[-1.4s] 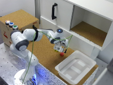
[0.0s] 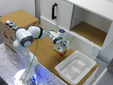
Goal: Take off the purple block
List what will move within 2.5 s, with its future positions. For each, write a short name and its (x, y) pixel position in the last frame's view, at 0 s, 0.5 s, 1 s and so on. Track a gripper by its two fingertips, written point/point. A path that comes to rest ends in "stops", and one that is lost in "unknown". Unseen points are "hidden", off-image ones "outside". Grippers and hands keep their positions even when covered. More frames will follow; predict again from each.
gripper: (62, 48)/(62, 48) (59, 47)/(59, 47) (53, 44)/(53, 44) (53, 43)/(53, 43) (55, 43)/(52, 42) (56, 44)/(51, 41)

